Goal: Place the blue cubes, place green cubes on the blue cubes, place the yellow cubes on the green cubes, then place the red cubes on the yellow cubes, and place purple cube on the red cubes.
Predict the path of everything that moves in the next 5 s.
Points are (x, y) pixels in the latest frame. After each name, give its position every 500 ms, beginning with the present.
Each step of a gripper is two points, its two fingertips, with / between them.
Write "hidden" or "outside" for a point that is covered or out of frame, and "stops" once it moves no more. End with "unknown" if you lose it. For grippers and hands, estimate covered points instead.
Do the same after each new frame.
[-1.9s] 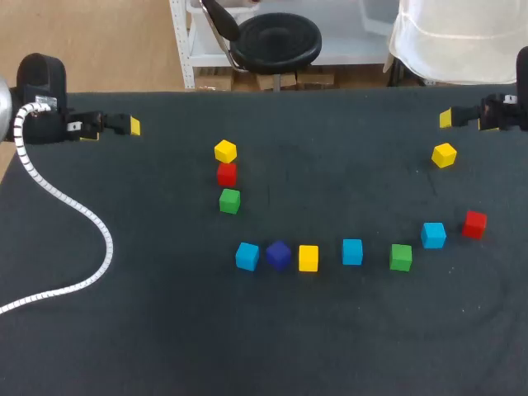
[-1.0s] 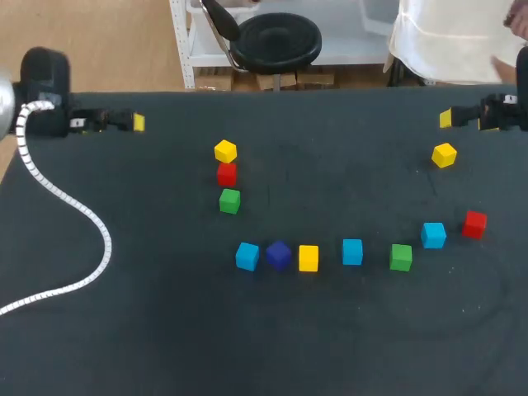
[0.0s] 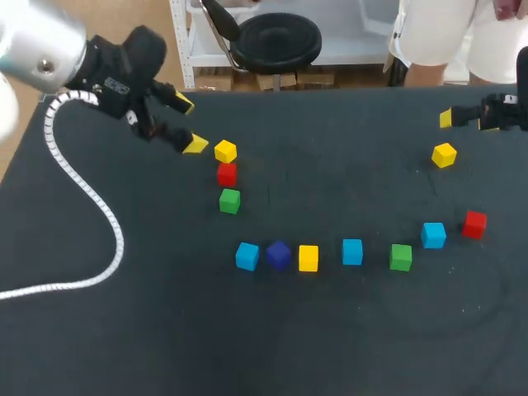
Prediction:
robot's left gripper: (189, 112)/(201, 146) (237, 139)/(239, 172) (242, 139)/(244, 171) (241, 140)/(243, 172) (241, 140)/(243, 172) (241, 140)/(243, 172) (228, 132)/(224, 170) (222, 122)/(216, 154) (213, 120)/(208, 150) stops
robot's right gripper: (444, 123)/(480, 126) (444, 123)/(480, 126) (444, 123)/(480, 126) (438, 118)/(474, 115) (390, 154)/(417, 132) (394, 172)/(405, 140) (395, 167)/(400, 139) (395, 166)/(400, 139) (395, 166)/(400, 139) (357, 213)/(348, 179) (391, 243)/(378, 209)

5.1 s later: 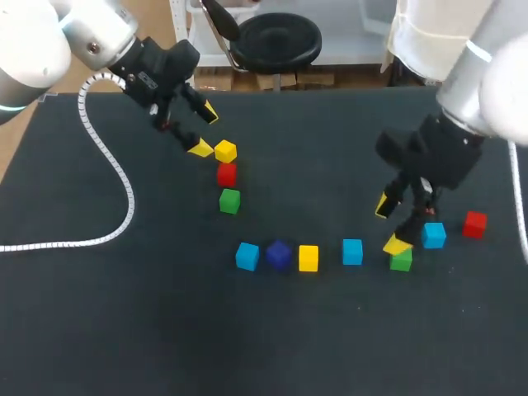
blue cube: (352, 252) (352, 252) (352, 252) (352, 252) (352, 252) (352, 252) (352, 252) (352, 252) (352, 252) (352, 254) (355, 237)
robot's right gripper: (391, 249)/(382, 215) (395, 273)/(385, 232) (383, 280)/(373, 240) (379, 274)/(368, 236) (370, 274)/(362, 237) (364, 272)/(355, 234) (360, 272)/(351, 235) (361, 274)/(352, 237) (357, 267)/(351, 245) (355, 262)/(352, 250) (357, 244)/(354, 231)

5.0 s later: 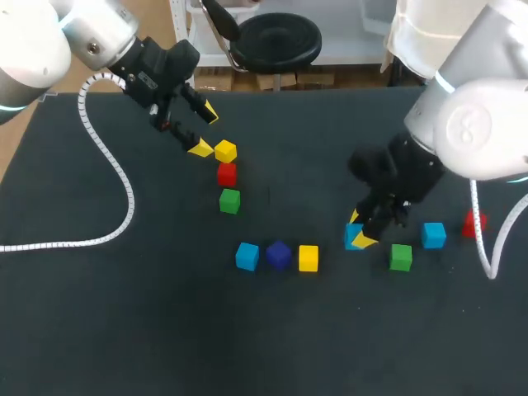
blue cube: (355, 237) (338, 215) (329, 207) (316, 205) (298, 204) (299, 207) (298, 204) (296, 200) (294, 196) stops
robot's right gripper: (357, 244)/(354, 231) (343, 221)/(341, 208) (331, 213)/(329, 201) (322, 210)/(319, 198) (298, 208)/(295, 196) (301, 214)/(299, 202) (300, 211)/(298, 199) (298, 206)/(296, 195) stops

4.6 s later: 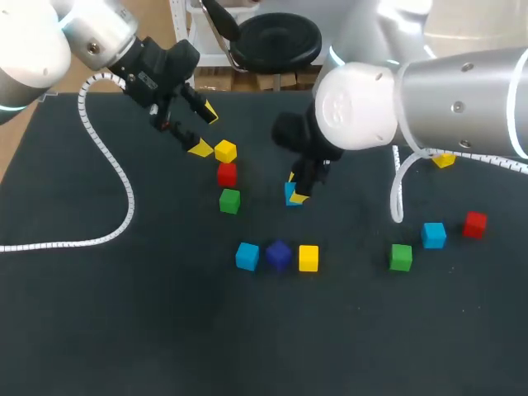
robot's right gripper: (295, 200)/(294, 189) (297, 203)/(295, 191) (296, 203)/(294, 191) (294, 201)/(293, 189) (295, 202)/(294, 190) (293, 201)/(292, 189) (296, 202)/(294, 190) (295, 202)/(294, 190) (295, 201)/(294, 189) (295, 201)/(294, 189) (297, 207)/(296, 176)

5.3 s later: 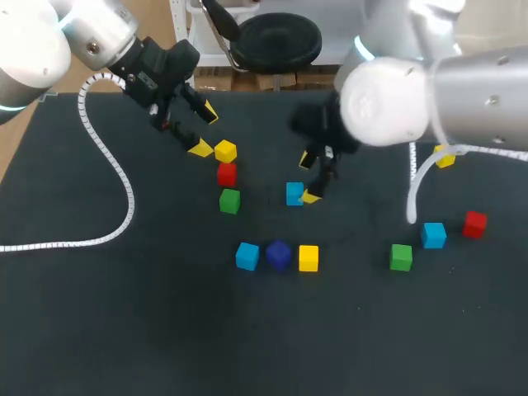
robot's right gripper: (305, 200)/(304, 168) (344, 198)/(342, 166) (384, 212)/(384, 179) (405, 228)/(405, 191) (405, 230)/(406, 192) (443, 234)/(439, 195) (467, 253)/(456, 209) (463, 254)/(454, 214) (451, 255)/(441, 215) (446, 251)/(435, 213) (442, 250)/(429, 215)

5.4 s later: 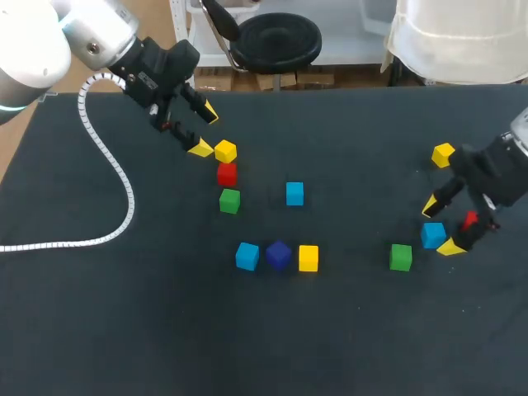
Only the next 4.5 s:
blue cube: (433, 235) (430, 233) (416, 223) (397, 211) (384, 207) (363, 202) (343, 197) (330, 194) (327, 194) (324, 194)
robot's right gripper: (441, 251)/(428, 216) (436, 238)/(431, 226) (420, 229)/(417, 217) (399, 216)/(398, 205) (396, 214)/(394, 203) (384, 205)/(382, 194) (349, 201)/(346, 188) (331, 201)/(328, 190) stops

